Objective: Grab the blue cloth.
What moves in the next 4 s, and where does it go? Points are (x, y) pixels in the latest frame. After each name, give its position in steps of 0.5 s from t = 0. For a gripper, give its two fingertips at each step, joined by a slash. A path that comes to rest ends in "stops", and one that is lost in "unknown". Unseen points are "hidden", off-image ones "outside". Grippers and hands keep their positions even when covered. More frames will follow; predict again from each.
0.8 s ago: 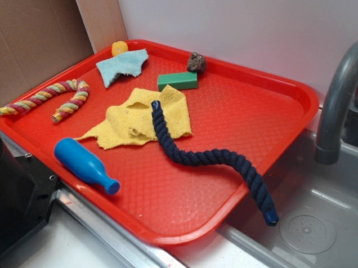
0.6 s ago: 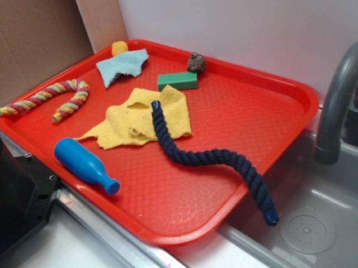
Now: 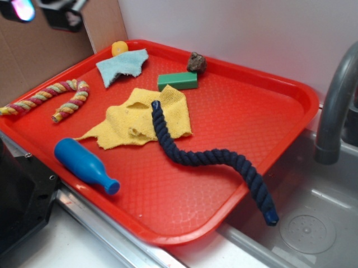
light blue cloth: (121, 65) (121, 65) (121, 65) (123, 64) (126, 63) (127, 63) (123, 66) (99, 37) (80, 11)
robot's right gripper: (29, 25)/(68, 32) (68, 37)/(108, 40) (70, 46)/(109, 47) (91, 76)/(126, 73) (109, 75)/(141, 75) (118, 70)/(137, 71) (114, 75)/(124, 75) (88, 42)/(99, 42) (92, 4)/(103, 4)

